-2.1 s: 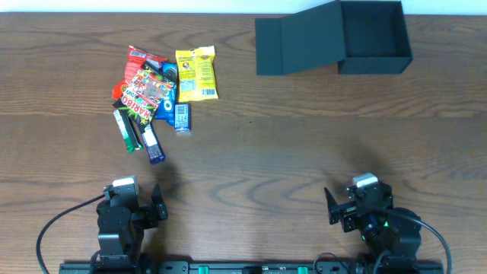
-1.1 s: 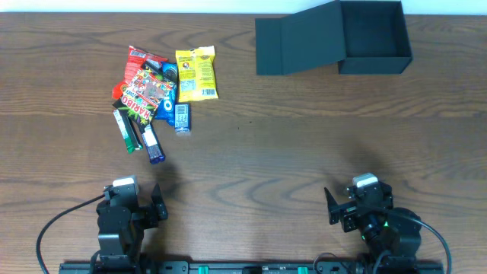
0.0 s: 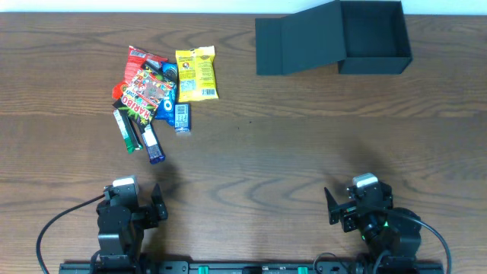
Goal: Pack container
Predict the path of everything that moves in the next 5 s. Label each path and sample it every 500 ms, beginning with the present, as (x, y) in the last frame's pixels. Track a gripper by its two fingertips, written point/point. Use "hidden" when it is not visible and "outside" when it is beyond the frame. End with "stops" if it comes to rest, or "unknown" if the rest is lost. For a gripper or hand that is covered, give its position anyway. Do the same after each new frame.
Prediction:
dark box with hinged lid: (336, 40) (336, 40) (336, 40) (336, 40) (336, 40) (336, 40) (336, 40) (334, 44) (327, 54) (316, 67) (305, 80)
robot's right gripper: (327, 191)/(365, 178) (327, 191)/(365, 178) (332, 178)/(355, 190) (351, 145)/(366, 163) (362, 72)/(379, 101) (378, 38)/(387, 66) (372, 54)/(379, 74) (372, 60)/(378, 74) (364, 79)/(374, 94) (355, 98)/(371, 113) (327, 100)/(353, 116)

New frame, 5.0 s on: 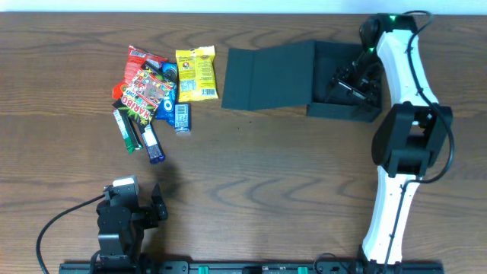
dark box with hinged lid: (305, 80) (305, 80) (305, 80) (313, 81) (340, 85) (343, 89) (306, 87) (286, 88) (283, 88) (279, 89) (275, 90)
robot's right gripper: (327, 100)/(353, 116) (329, 62)/(366, 63) (313, 112)/(339, 95) (324, 123)/(345, 111) (343, 121)/(352, 118) (307, 106)/(309, 106) (257, 104)/(261, 104) (249, 109)/(252, 109) (245, 110)/(249, 109) (239, 113)/(243, 113) (230, 114)/(245, 113)

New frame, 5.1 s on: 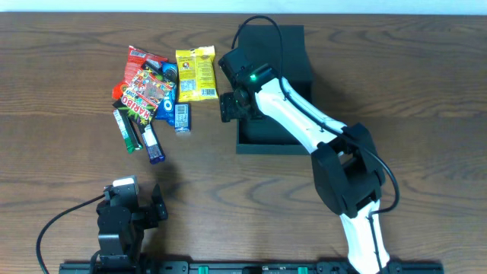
robot's left gripper: (119, 191)/(156, 186) (119, 191)/(156, 186) (119, 191)/(156, 186) (119, 191)/(156, 186) (119, 191)/(156, 186) (119, 191)/(156, 186) (118, 172)/(153, 163) (111, 141)/(150, 134) (129, 76)/(166, 83) (142, 85)/(174, 90) (134, 88)/(168, 86)
robot's right gripper: (226, 118)/(252, 116) (224, 36)/(270, 32) (246, 10)/outside (224, 42)/(256, 29) (216, 57)/(246, 43) (224, 57)/(255, 45) (246, 50)/(278, 40) (259, 42)/(291, 34) (260, 43)/(292, 36) stops

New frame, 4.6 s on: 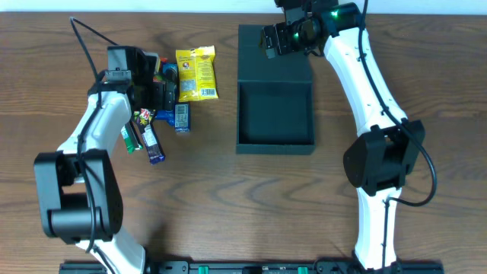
yellow snack bag: (196, 74) (196, 74) (196, 74) (196, 74) (196, 74) (196, 74) (196, 74) (197, 74) (200, 74) (206, 74) (206, 74)
blue Oreo pack: (167, 93) (167, 93) (166, 93) (166, 92) (166, 92) (167, 93) (167, 93) (169, 93) (172, 92) (177, 91) (177, 91)
robot's left gripper: (139, 89)/(171, 93) (136, 91)/(167, 88) (148, 89)/(158, 88) (152, 89)/(152, 89) (146, 74)/(147, 73) (151, 55)/(152, 55) (134, 82)/(167, 73) (128, 100)/(153, 81) (141, 100)/(154, 90) (150, 96)/(152, 94) (141, 86)/(167, 71)

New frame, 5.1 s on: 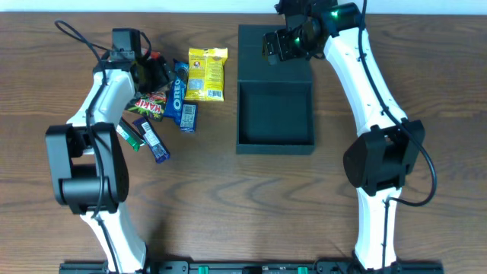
Haribo candy bag: (149, 92) (149, 91) (152, 89) (156, 89) (158, 99) (158, 103) (157, 104) (157, 101) (155, 99) (159, 95) (161, 94)
yellow snack bag: (206, 74) (211, 75) (211, 75) (215, 75) stops
blue Oreo pack: (177, 91) (180, 91) (180, 91) (183, 91) (187, 92) stops
small blue packet: (189, 118) (189, 118) (189, 118) (191, 118) (198, 120) stops
robot's left gripper: (143, 88)/(170, 72) (148, 93)/(173, 77) (151, 93)/(167, 82) (160, 94)/(161, 93) (163, 101)/(163, 100) (145, 71)/(145, 71) (145, 90)/(173, 73) (153, 101)/(173, 78) (154, 99)/(173, 75) (159, 96)/(166, 90) (163, 95)/(164, 95)
robot's right gripper: (263, 54)/(296, 47) (263, 55)/(296, 48) (264, 57)/(297, 50) (264, 57)/(297, 50) (264, 57)/(297, 50) (266, 55)/(299, 48) (275, 47)/(309, 42) (275, 50)/(309, 44) (275, 49)/(309, 44) (276, 52)/(310, 47) (276, 55)/(310, 49)

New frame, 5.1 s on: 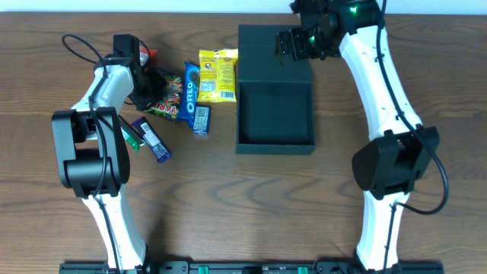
Haribo candy bag: (161, 94) (166, 82) (172, 71) (220, 70) (265, 78) (278, 95) (272, 103) (273, 113) (269, 119) stops
robot's left gripper: (164, 96)/(164, 95) (163, 101)/(164, 101) (162, 70)/(162, 70) (223, 66)/(223, 66) (266, 74)/(267, 73) (272, 91)/(273, 91) (269, 98)/(270, 98) (271, 110)/(271, 109) (266, 113)/(286, 86) (247, 79)/(264, 70) (201, 68)/(202, 68)
robot's right gripper: (276, 55)/(310, 50) (276, 55)/(310, 50) (277, 55)/(311, 50) (334, 43)/(367, 52) (353, 43)/(386, 55) (363, 45)/(396, 58) (369, 47)/(401, 61) (369, 47)/(401, 61) (368, 48)/(401, 61) (370, 58)/(374, 59) (297, 79)/(297, 79)

